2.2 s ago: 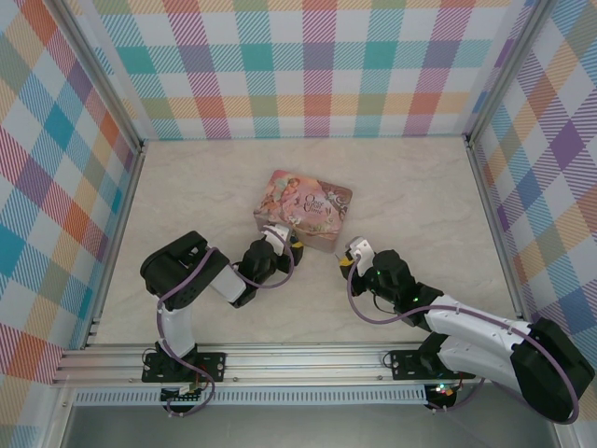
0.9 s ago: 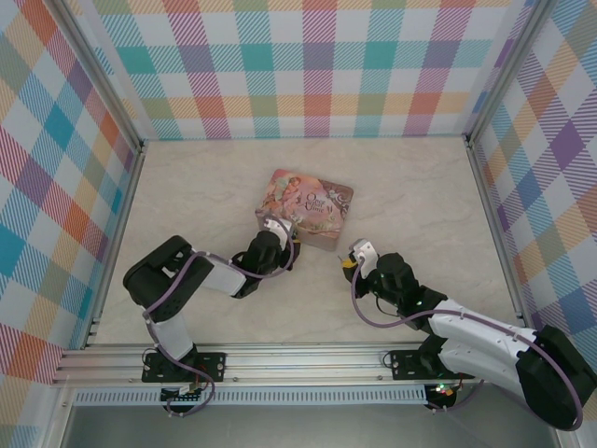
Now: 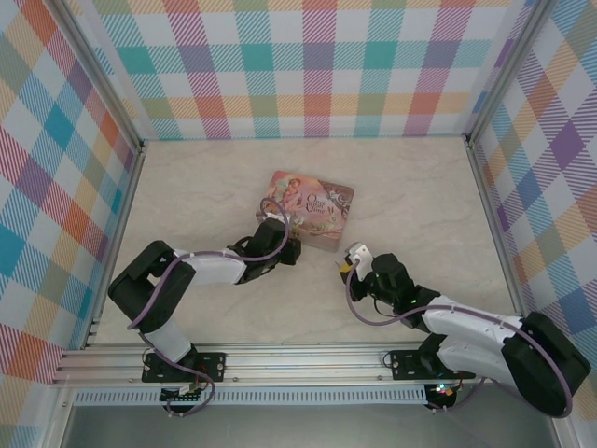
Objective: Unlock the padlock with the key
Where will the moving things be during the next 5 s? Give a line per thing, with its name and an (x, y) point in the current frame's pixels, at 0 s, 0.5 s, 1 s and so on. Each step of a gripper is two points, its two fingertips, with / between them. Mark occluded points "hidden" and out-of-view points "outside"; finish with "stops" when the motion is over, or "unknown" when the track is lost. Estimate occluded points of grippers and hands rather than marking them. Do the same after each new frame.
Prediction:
small silver key: (338, 265) (327, 267) (313, 261) (310, 259) (310, 259) (312, 259) (316, 260) (320, 264) (317, 259) (316, 257) (327, 243)
robot's left gripper: (291, 244)/(297, 245) (292, 245)/(298, 245) (294, 247)/(298, 245) (294, 246)/(298, 245) (294, 246)/(298, 244) (295, 246)/(299, 244) (297, 246)/(301, 244) (308, 247)/(312, 246) (308, 248)/(311, 246) (309, 244)/(314, 242) (287, 238)/(307, 234)
robot's right gripper: (341, 269)/(342, 269) (329, 271)/(330, 271) (312, 262)/(313, 261) (310, 264)/(311, 264) (311, 263)/(311, 262) (311, 260)/(311, 259) (318, 263)/(319, 263) (322, 268)/(322, 268) (320, 264)/(321, 264) (319, 261)/(319, 261) (329, 252)/(329, 252)

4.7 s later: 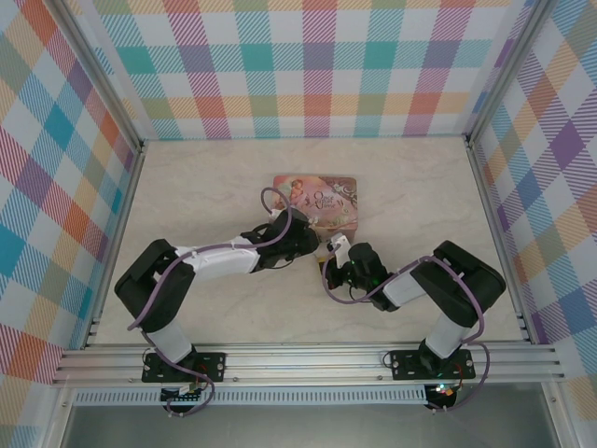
small silver key: (316, 257) (334, 233) (328, 207) (326, 211) (322, 215) (322, 215) (323, 217) (323, 218) (324, 218) (334, 235) (326, 266)
robot's left gripper: (304, 243)/(314, 240) (277, 241)/(300, 239) (285, 234)/(307, 234) (288, 234)/(310, 237) (295, 245)/(314, 250) (303, 239)/(318, 245) (309, 240)/(319, 243) (310, 240)/(319, 241) stops
robot's right gripper: (320, 261)/(320, 261) (336, 234)/(337, 234) (330, 207)/(330, 207) (330, 211)/(330, 211) (324, 216)/(324, 216) (325, 216)/(325, 216) (326, 218)/(326, 218) (326, 218)/(326, 218) (326, 219)/(326, 219) (336, 233)/(336, 233) (330, 269)/(330, 269)

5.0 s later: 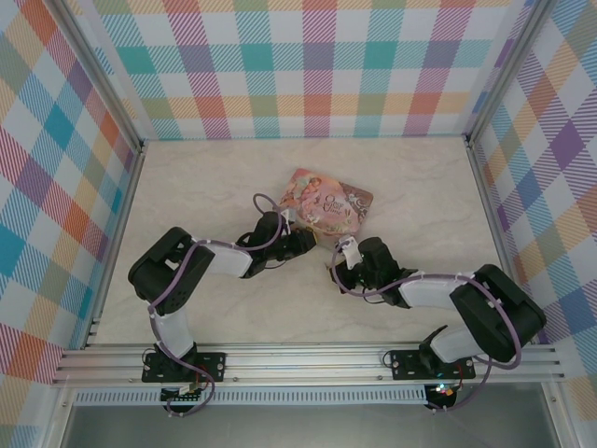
small silver key: (326, 266) (325, 256) (322, 246) (319, 243) (321, 243) stops
robot's right gripper: (330, 269)/(330, 269) (329, 260)/(329, 260) (326, 254)/(326, 254) (323, 253)/(323, 252) (324, 252)/(324, 252) (328, 253)/(328, 252) (326, 252)/(326, 252) (326, 249)/(326, 249) (326, 247)/(326, 247) stops

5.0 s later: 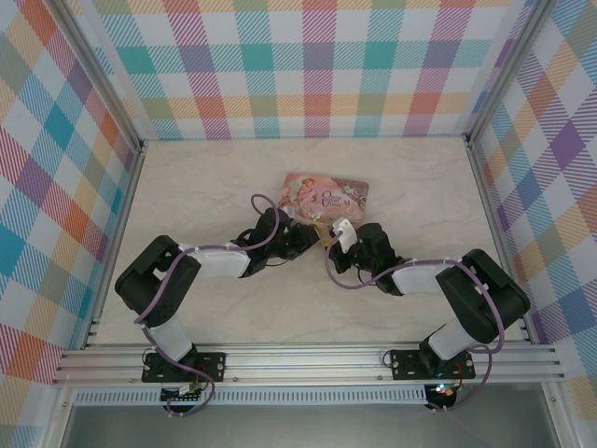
small silver key: (325, 241) (323, 239) (320, 236) (321, 238) (323, 241) (324, 249) (318, 253) stops
robot's left gripper: (316, 240)/(319, 237) (315, 239)/(318, 236) (313, 237)/(316, 234) (311, 235)/(314, 233) (315, 240)/(320, 237) (305, 256)/(321, 245) (295, 252)/(307, 243) (305, 254)/(311, 247) (310, 252)/(314, 246) stops
robot's right gripper: (326, 244)/(326, 243) (324, 241)/(324, 240) (320, 239)/(320, 238) (317, 235)/(317, 235) (322, 242)/(322, 242) (321, 251)/(321, 250) (319, 253)/(319, 253) stops

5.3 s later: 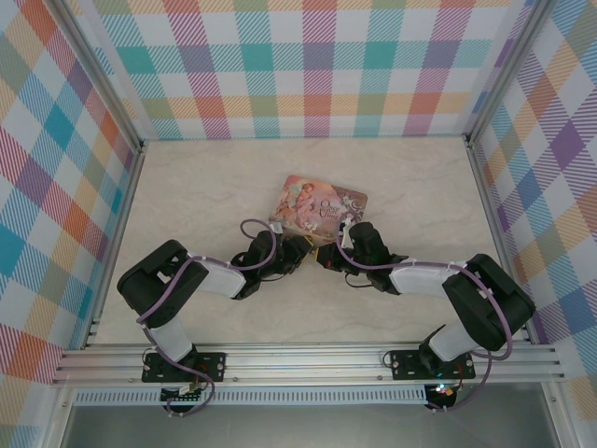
robot's left gripper: (309, 248)/(312, 245) (310, 247)/(311, 246) (311, 246)/(311, 245) (310, 246)/(310, 246) (310, 246)/(311, 245) (310, 246)/(311, 245) (309, 245)/(310, 244) (311, 245)/(311, 245) (311, 249)/(311, 249) (297, 262)/(309, 249) (241, 222)/(260, 203)
robot's right gripper: (315, 255)/(316, 255) (316, 252)/(322, 253) (332, 260)/(345, 254) (324, 270)/(333, 254) (315, 260)/(322, 246) (314, 253)/(318, 246) (314, 250)/(314, 250) (314, 252)/(316, 251) (331, 246)/(347, 239) (341, 251)/(364, 248) (352, 230)/(374, 237)

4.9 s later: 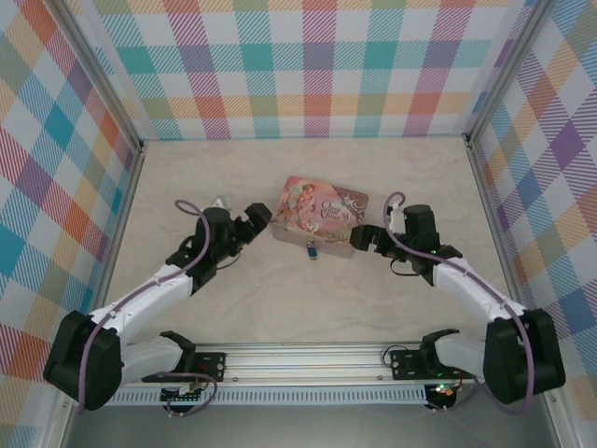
small blue padlock: (312, 250) (312, 250) (313, 252) (315, 254) (316, 256) (316, 256) (315, 255) (316, 254) (316, 254) (323, 252) (324, 252)
robot's left gripper: (248, 230)/(267, 211) (263, 214)/(283, 199) (273, 228)/(290, 217) (262, 233)/(283, 222) (265, 206)/(286, 196) (288, 199)/(308, 190) (292, 201)/(312, 192) (293, 201)/(312, 192) (293, 201)/(313, 193) (302, 208)/(324, 205) (301, 209)/(324, 206)
robot's right gripper: (351, 235)/(374, 240) (345, 209)/(365, 220) (334, 200)/(354, 208) (342, 194)/(364, 198) (330, 263)/(347, 263) (317, 259)/(329, 260) (316, 254)/(325, 256) (316, 252)/(321, 252) (320, 251)/(322, 252) (326, 249)/(328, 250) (332, 253)/(342, 257)

